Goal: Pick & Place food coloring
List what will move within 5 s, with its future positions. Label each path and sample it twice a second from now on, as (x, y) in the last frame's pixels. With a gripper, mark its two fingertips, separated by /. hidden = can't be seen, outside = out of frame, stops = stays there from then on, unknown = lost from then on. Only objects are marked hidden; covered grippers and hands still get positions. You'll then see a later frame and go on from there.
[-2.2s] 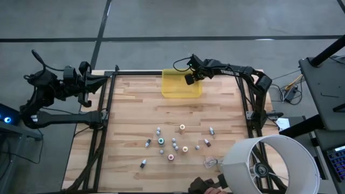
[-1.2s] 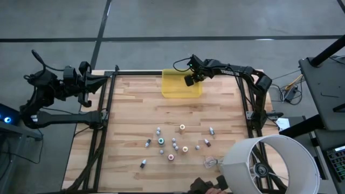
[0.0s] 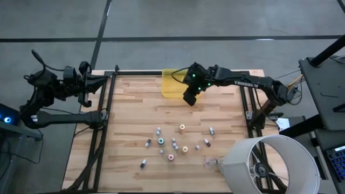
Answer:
robot's right gripper: (183, 95)/(183, 95) (178, 103)/(178, 103) (175, 101)/(175, 101) (177, 111)/(177, 111) (181, 119)/(181, 119) (186, 123)/(186, 123) (183, 124)/(183, 124) (184, 125)/(184, 125) (184, 124)/(183, 121) (182, 126)/(180, 120) (181, 128)/(179, 121)

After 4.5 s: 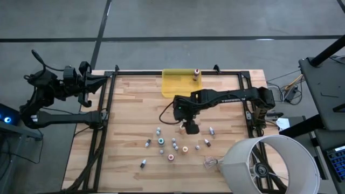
orange food coloring bottle: (182, 129) (182, 129) (182, 129) (182, 129) (182, 129) (182, 127) (181, 122) (180, 117) (181, 104) (183, 89) hidden
robot's right gripper: (182, 126)/(180, 120) (181, 128)/(179, 121) (182, 129)/(181, 123) (182, 130)/(180, 124) (182, 131)/(180, 125) (182, 131)/(180, 125) (182, 129)/(181, 126) (180, 123)/(179, 120) (180, 102)/(180, 98) (184, 86)/(185, 83) (187, 79)/(189, 77)

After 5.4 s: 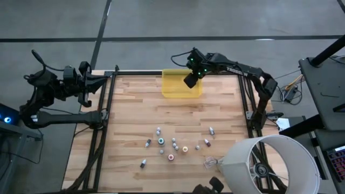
robot's right gripper: (190, 79)/(192, 77) (192, 80)/(194, 78) (194, 80)/(196, 78) (195, 79)/(197, 77) (195, 79)/(197, 77) (194, 79)/(197, 76) (195, 79)/(197, 77) (195, 77)/(198, 75) (195, 77)/(198, 74) (194, 74)/(197, 70) (186, 87)/(188, 82)

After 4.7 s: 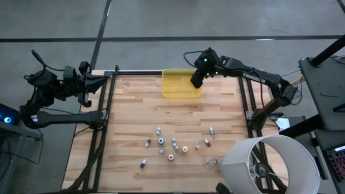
robot's right gripper: (192, 76)/(195, 72) (183, 95)/(184, 89) (181, 114)/(179, 107) (180, 131)/(178, 124) (187, 151)/(182, 145) (191, 156)/(185, 150) (189, 156)/(183, 151) (186, 150)/(181, 145) (185, 150)/(180, 144) (188, 152)/(183, 146) (188, 153)/(183, 148)

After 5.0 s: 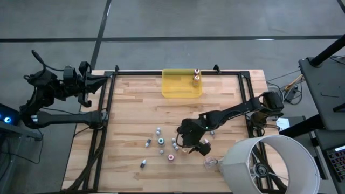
peach food coloring bottle: (185, 150) (185, 150) (185, 150) (185, 150) (179, 142) (170, 127) (175, 107) (181, 91) (189, 86) (196, 85) (198, 85)
robot's right gripper: (188, 153)/(183, 148) (187, 154)/(182, 148) (186, 153)/(181, 149) (185, 153)/(182, 150) (182, 151)/(179, 148) (169, 126)/(168, 122) (173, 106)/(174, 103) (181, 87)/(182, 84) (188, 84)/(190, 82) (194, 83)/(196, 81) (196, 82)/(198, 80)

